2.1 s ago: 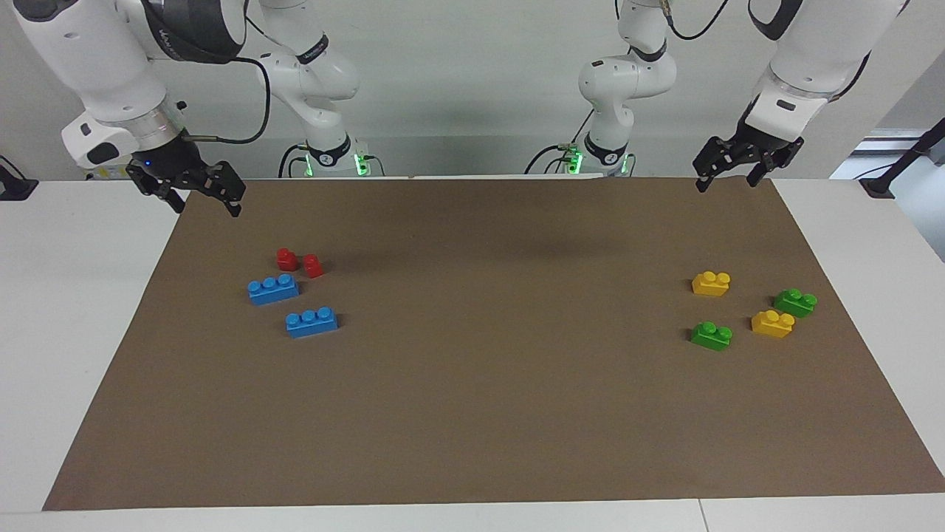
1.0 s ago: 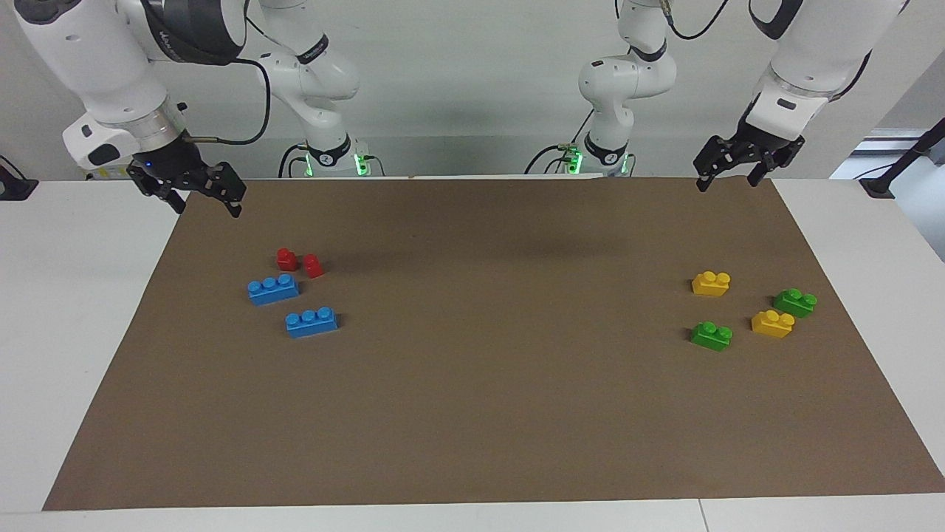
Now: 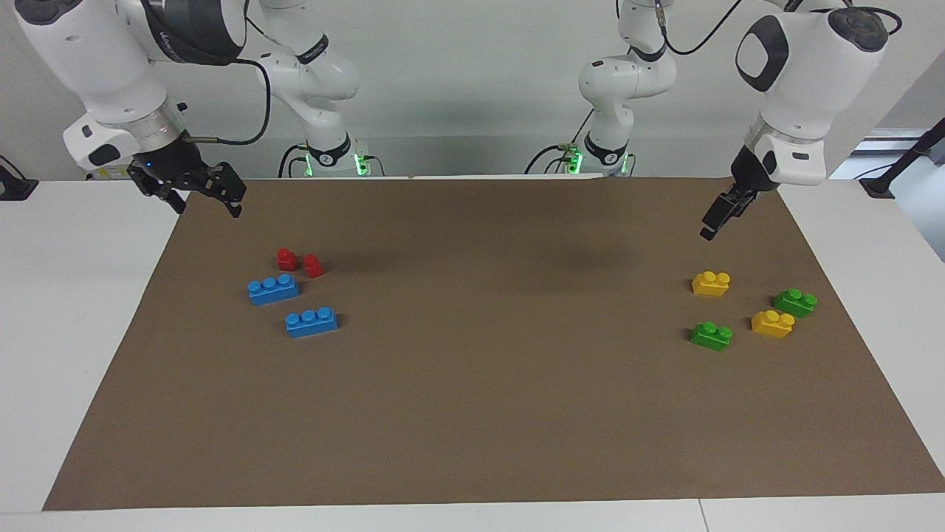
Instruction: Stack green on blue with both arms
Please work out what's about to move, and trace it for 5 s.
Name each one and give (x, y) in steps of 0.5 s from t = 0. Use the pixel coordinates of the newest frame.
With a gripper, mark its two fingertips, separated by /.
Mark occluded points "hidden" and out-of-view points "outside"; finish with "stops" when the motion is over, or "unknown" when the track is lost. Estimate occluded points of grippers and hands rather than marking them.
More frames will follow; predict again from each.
green toy brick: (710, 335) (710, 335) (710, 335) (710, 335) (710, 335) (710, 335) (710, 337) (710, 340) (709, 341) (701, 328) (669, 300)
robot's left gripper: (712, 243)/(736, 220) (725, 291)/(735, 261) (733, 317)/(736, 285) (735, 334)/(735, 301) (731, 348)/(727, 313) (729, 358)/(725, 324) (726, 357)/(723, 327) (723, 351)/(722, 339) (722, 353)/(720, 341) (712, 330)/(711, 317) (679, 310)/(678, 297)
robot's right gripper: (184, 210)/(236, 213) (186, 237)/(233, 246) (216, 279)/(252, 298) (244, 293)/(273, 316) (255, 303)/(280, 327) (262, 303)/(282, 330) (274, 303)/(283, 336) (282, 306)/(287, 341) (286, 307)/(287, 343) (290, 306)/(290, 342) (293, 306)/(292, 342)

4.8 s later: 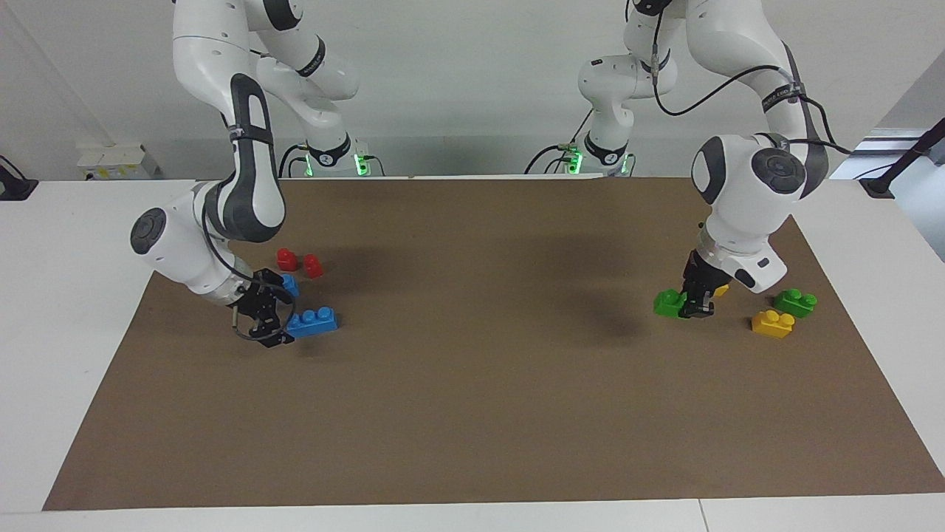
blue toy brick: (312, 322) (312, 322) (312, 322) (314, 325) (398, 321) (459, 317) (483, 317) (491, 316) stops
green toy brick: (673, 304) (662, 292) (660, 291) (660, 291) (655, 290) (634, 287) (594, 282) (569, 279) (547, 282) (526, 286) (504, 290)
robot's left gripper: (689, 317)/(687, 304) (673, 303)/(672, 290) (673, 303)/(671, 290) (673, 303)/(671, 290) (673, 303)/(671, 289) (651, 298)/(647, 285) (608, 292)/(604, 278) (575, 290)/(573, 277) (545, 287)/(543, 274) (526, 293)/(525, 282) (512, 302)/(511, 290)
robot's right gripper: (292, 305)/(291, 341) (294, 308)/(292, 343) (297, 318)/(296, 337) (300, 324)/(298, 338) (384, 314)/(382, 329) (444, 309)/(443, 323) (469, 312)/(467, 325) (479, 310)/(478, 323) stops

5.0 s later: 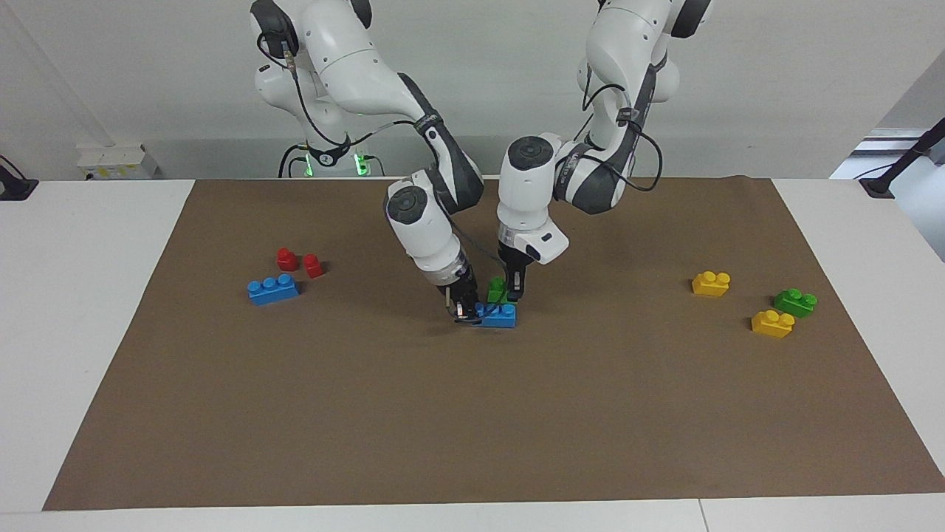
green toy brick: (503, 290) (502, 294) (501, 299) (500, 303) stops
robot's left gripper: (512, 302)/(511, 290) (511, 306)/(510, 295) (512, 311)/(511, 299) (511, 316)/(510, 305) (513, 322)/(512, 302) (536, 330)/(533, 298) (581, 335)/(578, 302) (627, 338)/(635, 304) (673, 322)/(697, 292) (700, 290)/(741, 270) (706, 254)/(750, 240)
robot's right gripper: (479, 311)/(478, 323) (479, 311)/(478, 323) (479, 311)/(478, 323) (479, 311)/(478, 324) (478, 312)/(477, 324) (467, 312)/(466, 335) (438, 312)/(437, 348) (354, 313)/(367, 346) (296, 298)/(326, 319) (249, 255)/(293, 262) (206, 226)/(255, 230)

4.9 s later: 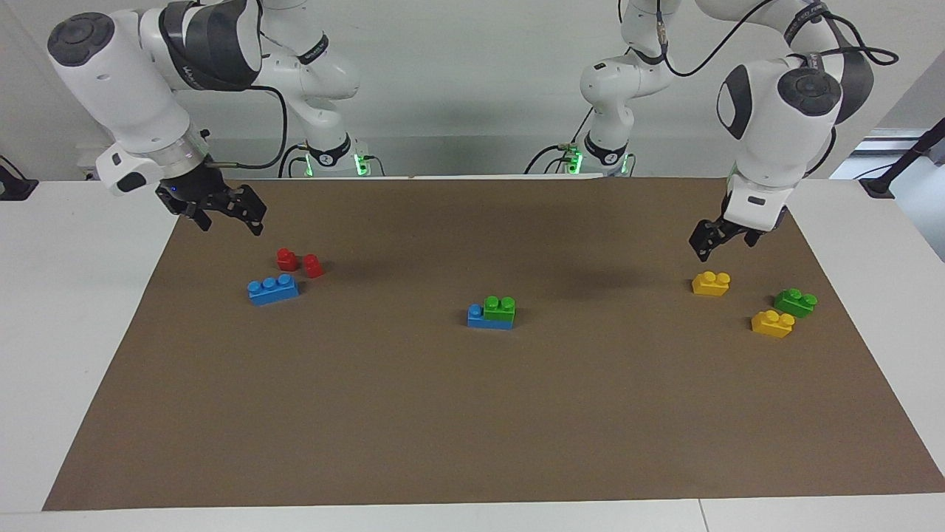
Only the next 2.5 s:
robot's left gripper: (705, 258)/(749, 244) (711, 247)/(753, 232) (705, 244)/(747, 231) (706, 210)/(748, 198) (700, 204)/(744, 195) (701, 203)/(746, 195)

